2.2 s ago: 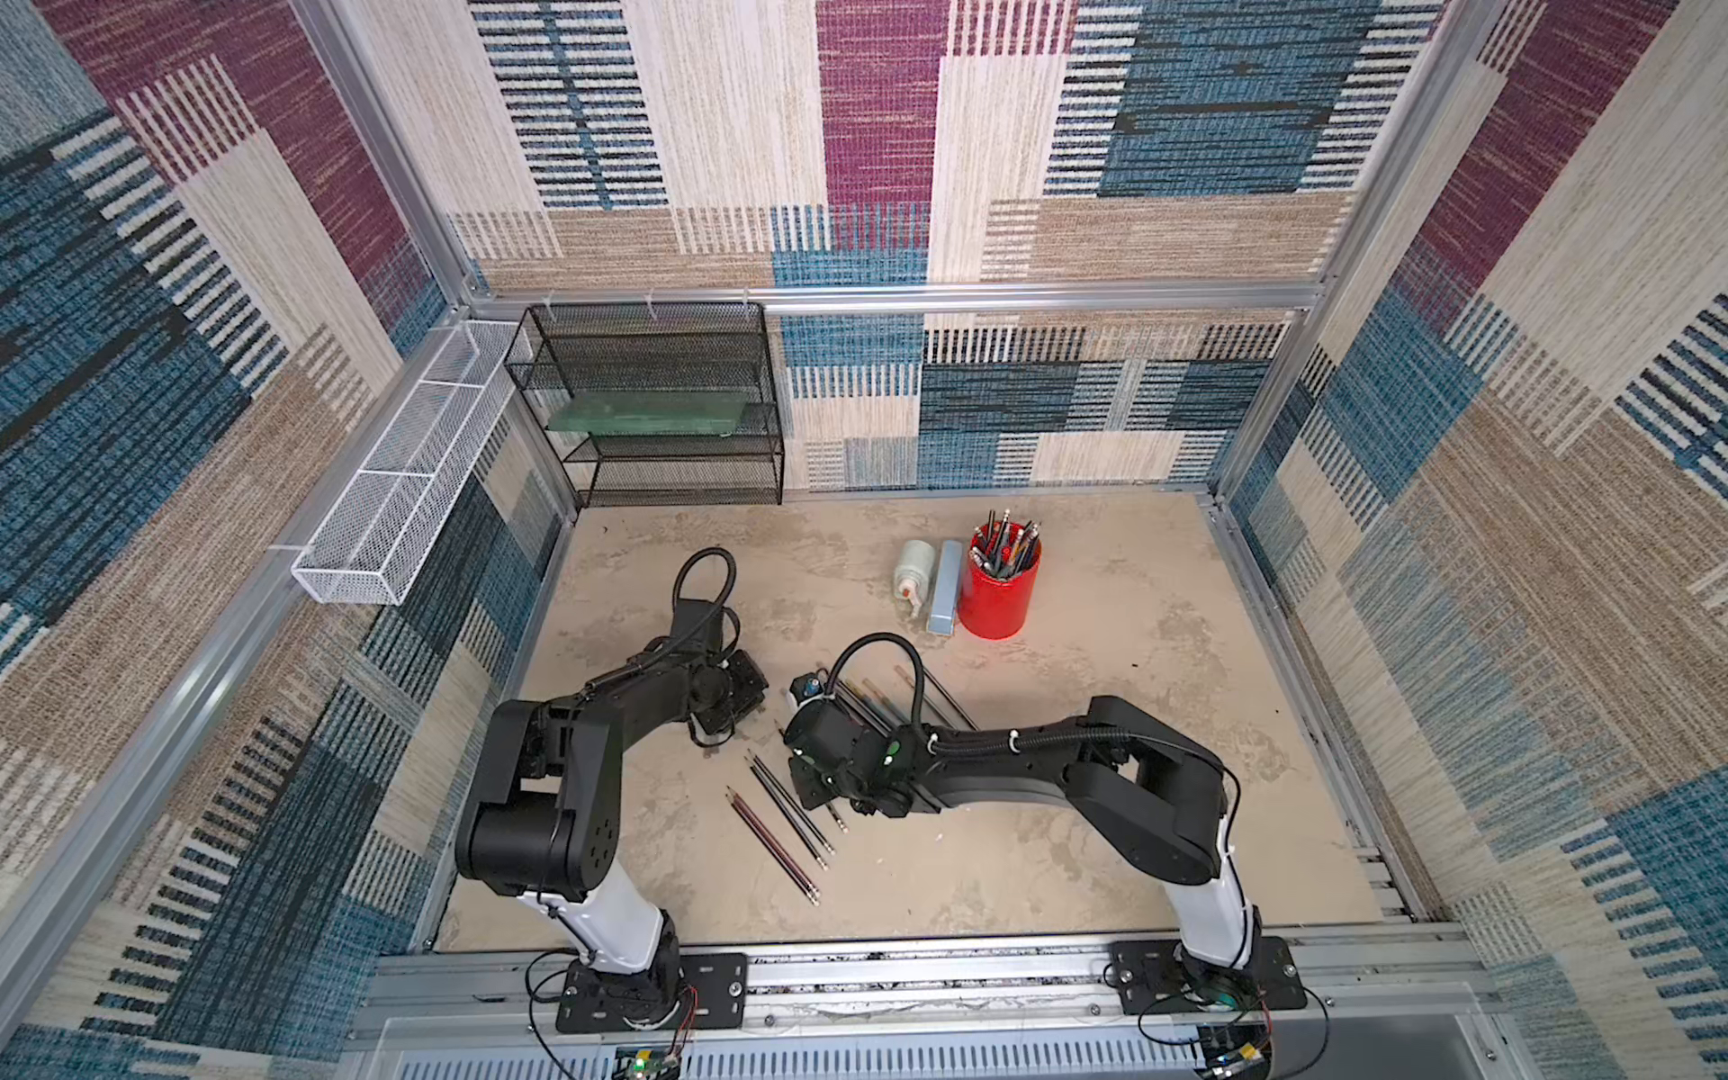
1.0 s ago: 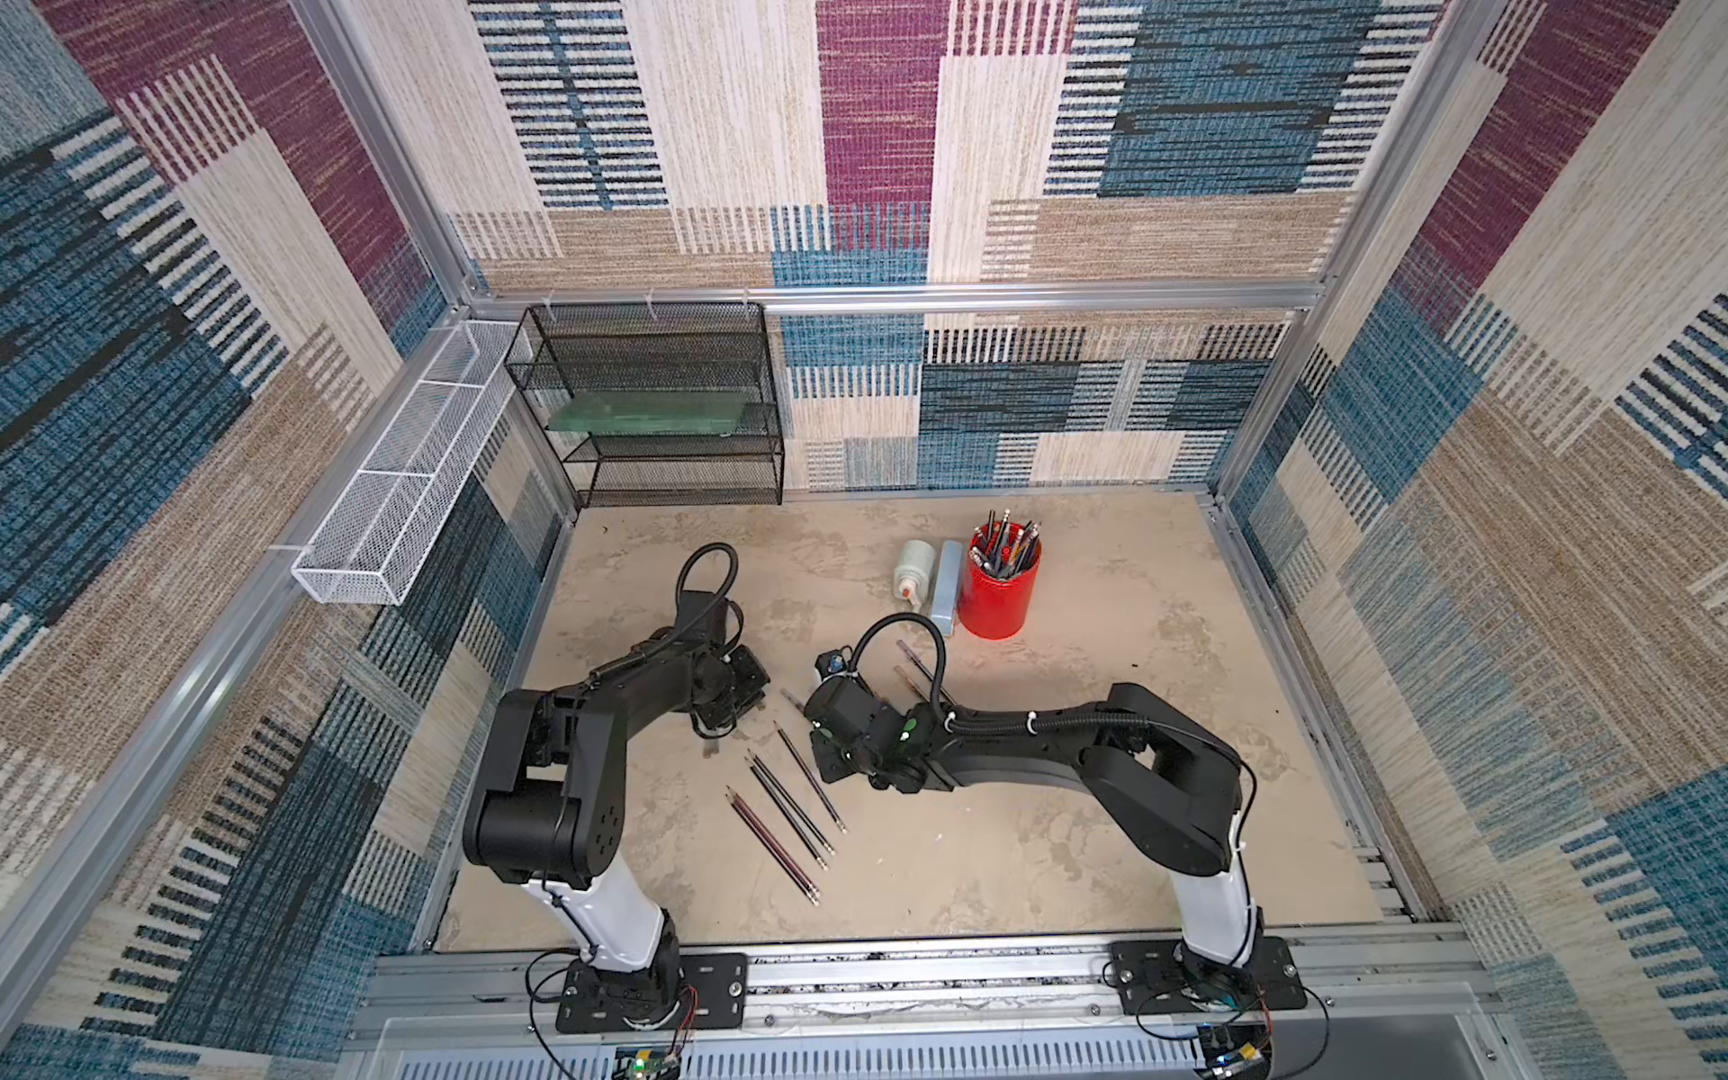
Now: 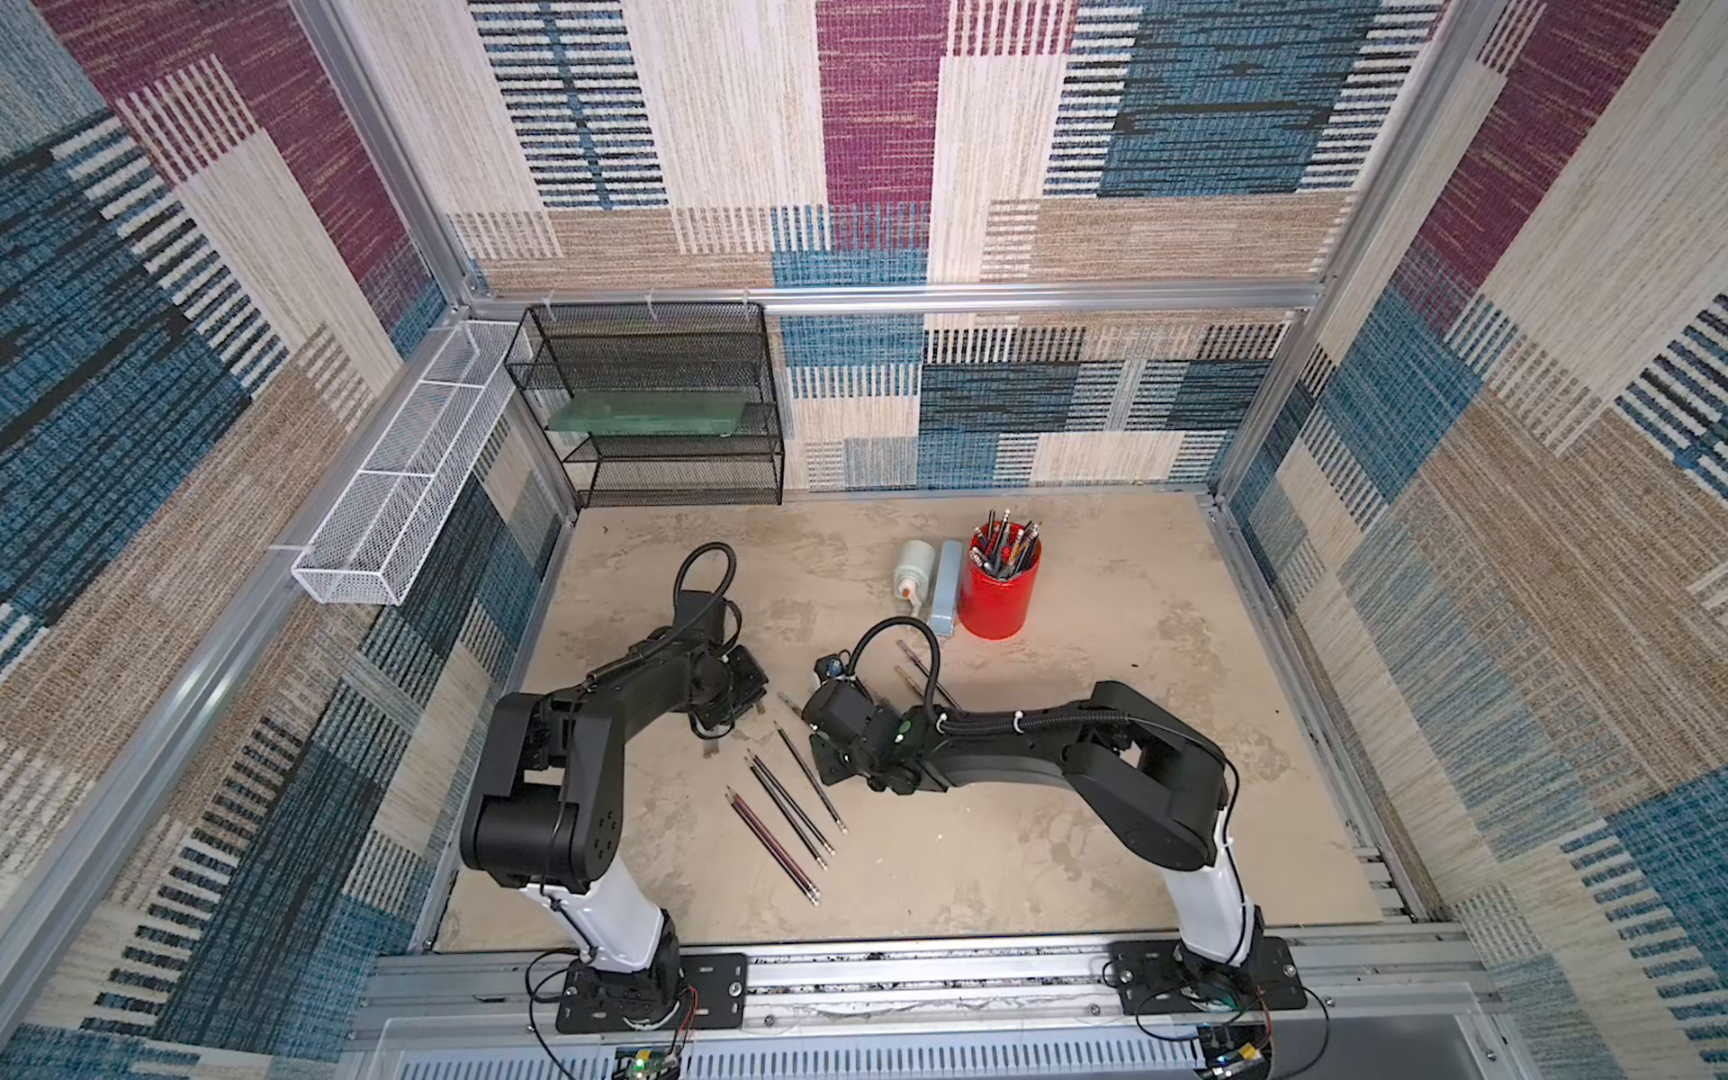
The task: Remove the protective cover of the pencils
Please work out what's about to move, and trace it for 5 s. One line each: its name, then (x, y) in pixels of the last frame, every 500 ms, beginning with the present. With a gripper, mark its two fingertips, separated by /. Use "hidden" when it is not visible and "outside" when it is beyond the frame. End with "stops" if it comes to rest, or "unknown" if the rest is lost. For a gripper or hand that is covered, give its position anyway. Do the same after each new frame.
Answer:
translucent bluish pencil cap: (788, 699) (786, 699) (796, 691) (791, 691) (785, 691) (780, 691) (775, 690) (772, 688) (768, 690) (760, 692) (755, 683)
robot's right gripper: (821, 743)/(836, 737) (821, 743)/(832, 738) (820, 741)/(826, 739) (815, 741)/(819, 739) (812, 735)/(816, 733) (796, 728)/(800, 726) (788, 731)/(792, 729) (771, 732)/(787, 724) (784, 737)/(789, 734) (788, 757)/(793, 754) (814, 750)/(819, 748)

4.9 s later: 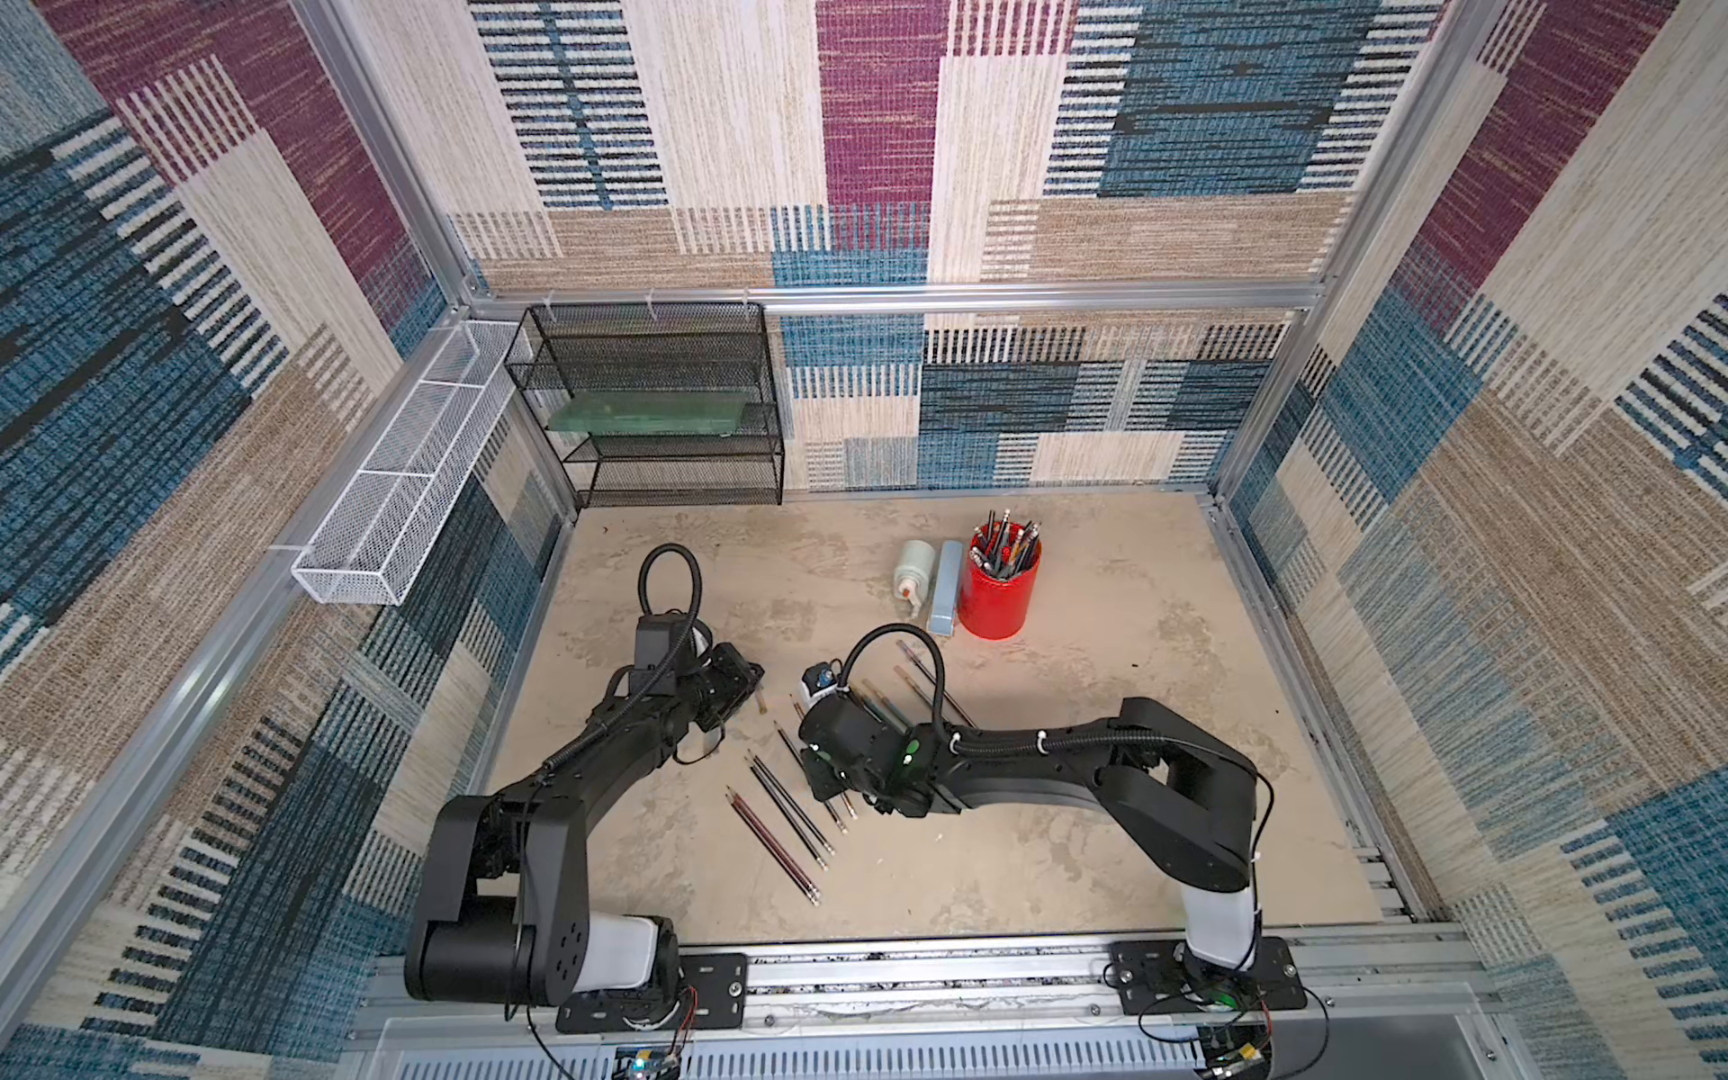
robot's right gripper: (811, 749)/(816, 747) (813, 751)/(817, 749) (808, 756)/(815, 752) (807, 756)/(816, 752) (798, 754)/(806, 750) (796, 747)/(811, 740) (795, 751)/(809, 744) (791, 755)/(804, 749) (786, 756)/(799, 749) (817, 737)/(831, 731) (840, 730)/(854, 725)

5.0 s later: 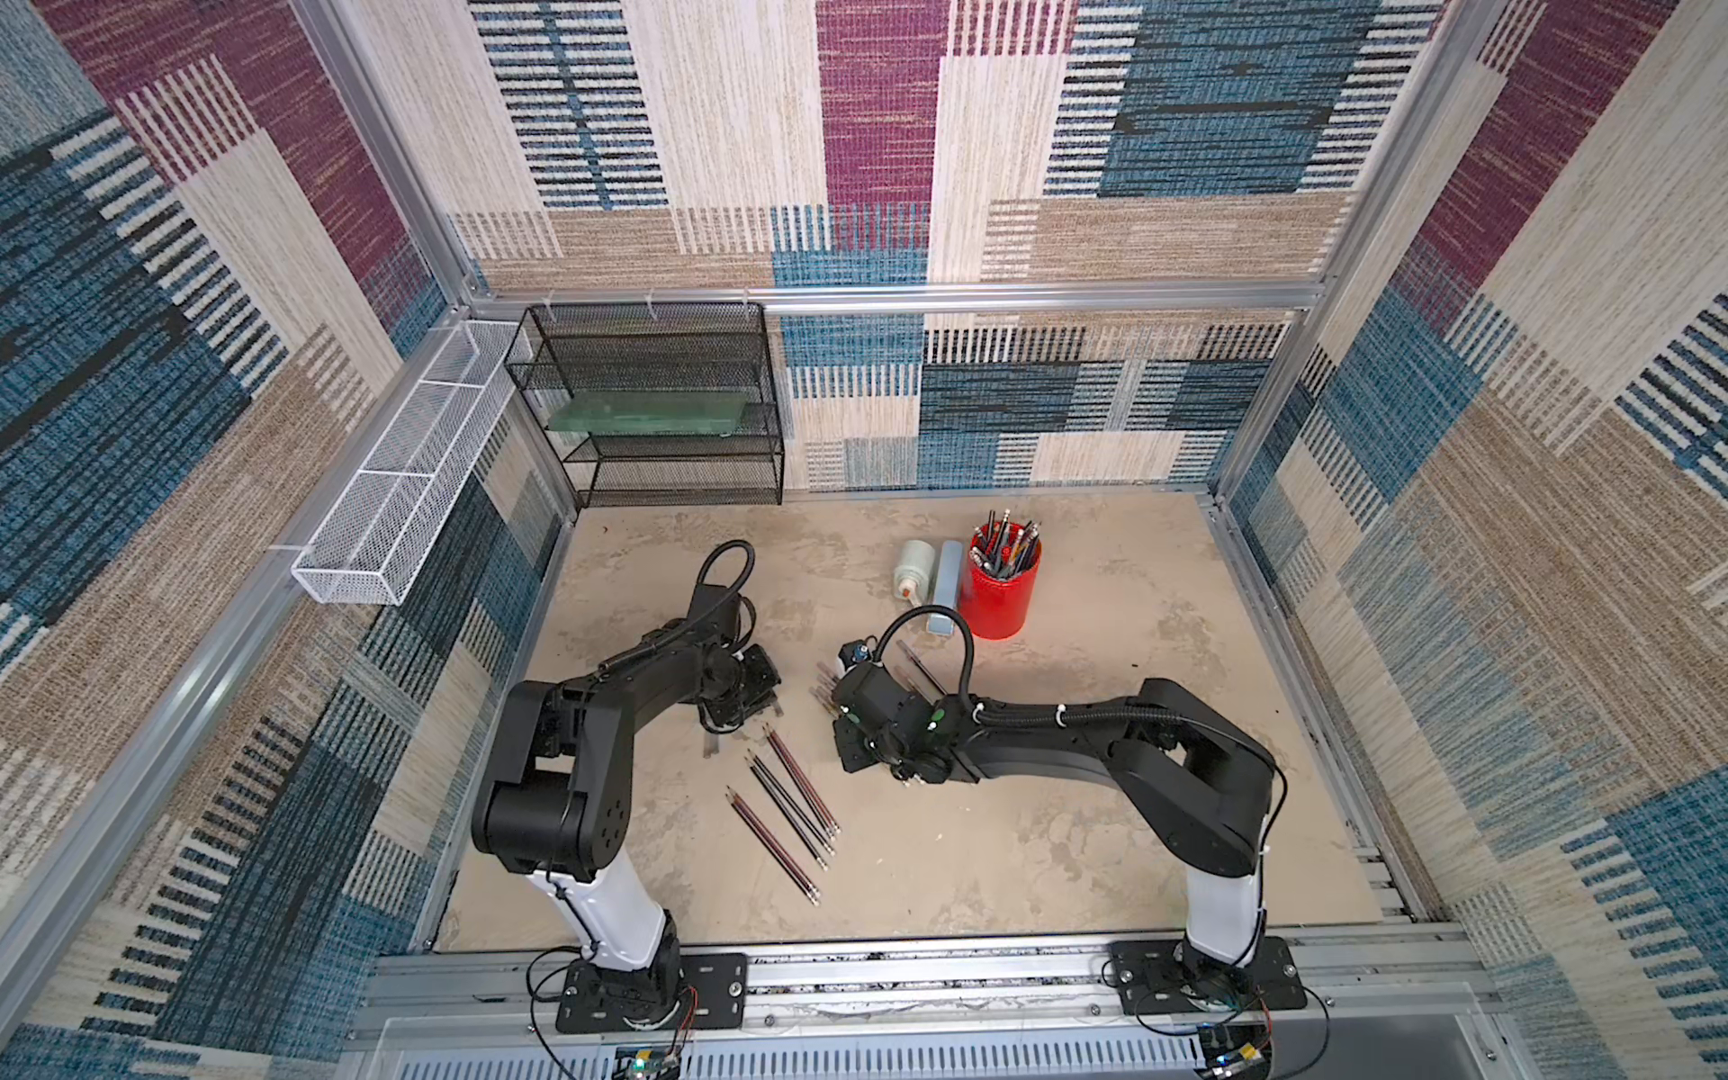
yellow pencil: (856, 740) (856, 740) (856, 740) (856, 740) (851, 742) (850, 742) (849, 742) (848, 742) (834, 741) (823, 741) (821, 746)
robot's left gripper: (770, 701)/(776, 697) (770, 699)/(774, 696) (766, 698)/(771, 695) (762, 689)/(769, 683) (752, 683)/(775, 665) stops
robot's right gripper: (840, 730)/(854, 725) (845, 732)/(859, 727) (845, 737)/(858, 732) (842, 740)/(855, 735) (846, 735)/(860, 730) (845, 741)/(858, 737) (840, 736)/(852, 731) (836, 732)/(845, 729) (835, 729)/(841, 727) (810, 727)/(814, 725) (797, 727)/(799, 727)

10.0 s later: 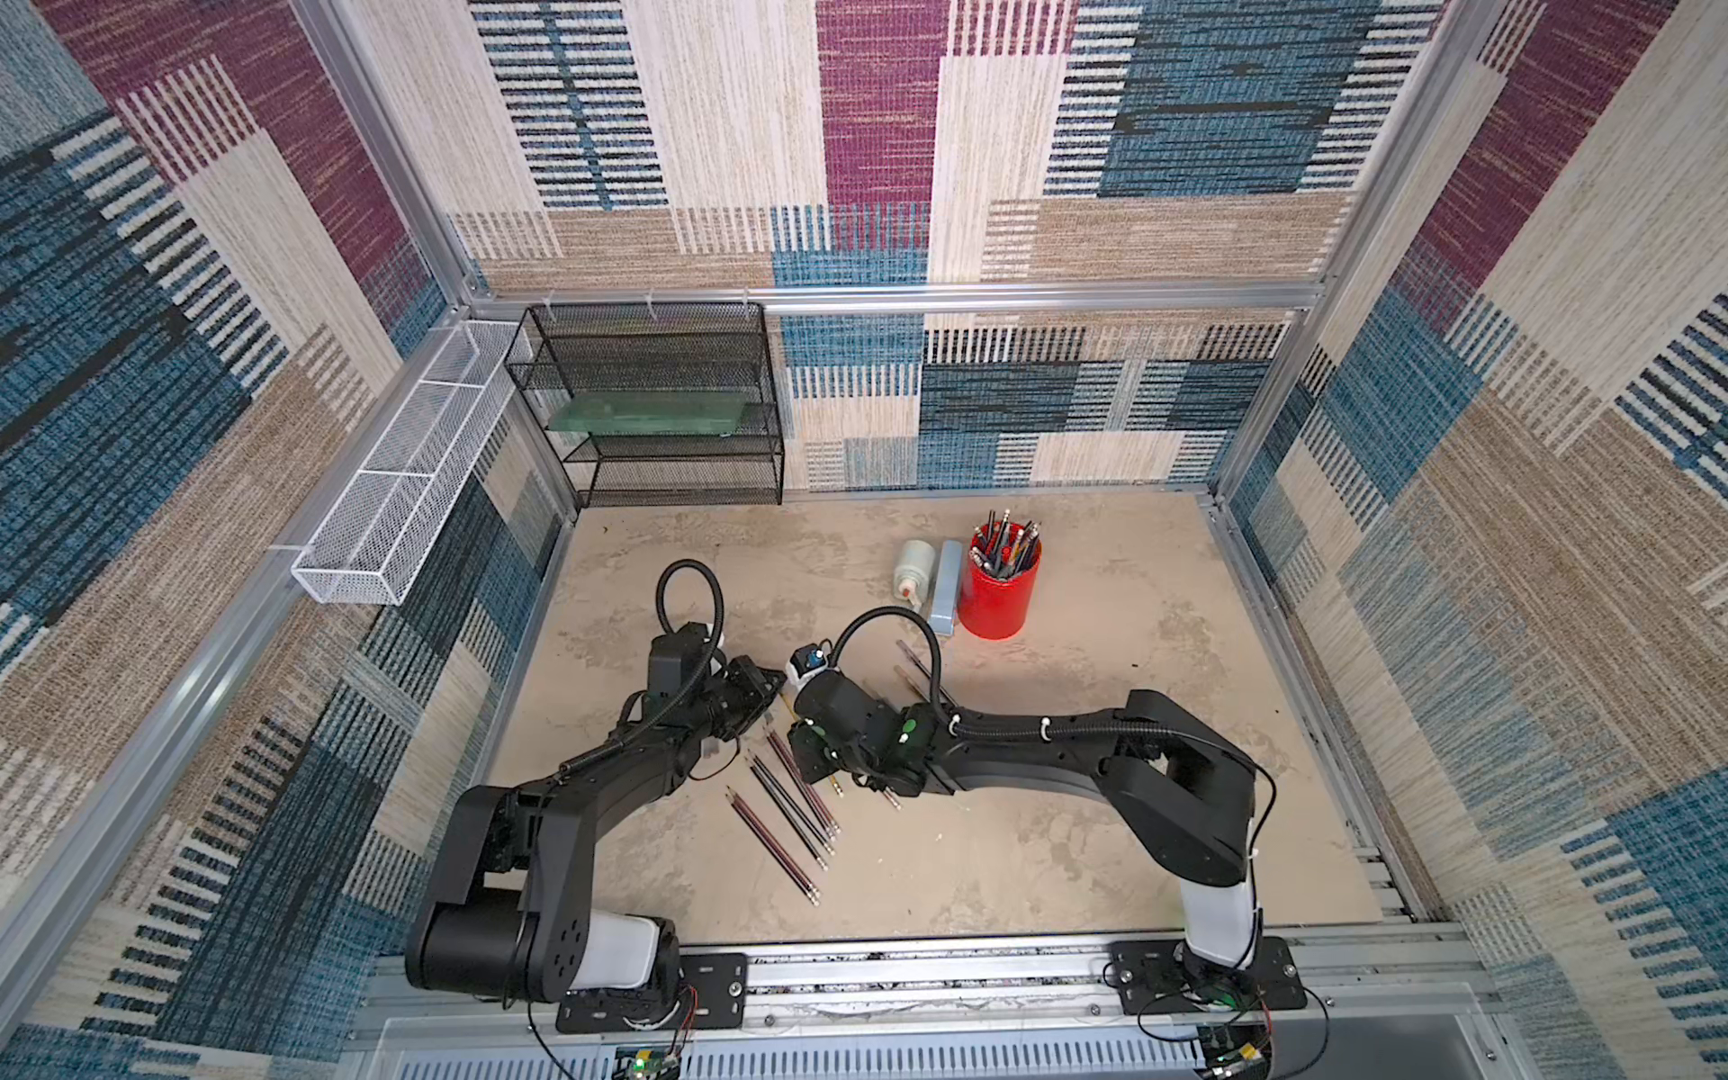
yellow pencil: (813, 740) (813, 742) (815, 751) (832, 780) (837, 780) (834, 772) stops
robot's right gripper: (790, 736)/(807, 728) (798, 736)/(803, 734) (800, 744)/(805, 742) (815, 774)/(819, 772) (824, 771)/(828, 769) (822, 762)/(827, 760) (822, 766)/(826, 764) (816, 761)/(825, 756) (816, 756)/(825, 752) (816, 753)/(828, 748) (837, 744)/(850, 739)

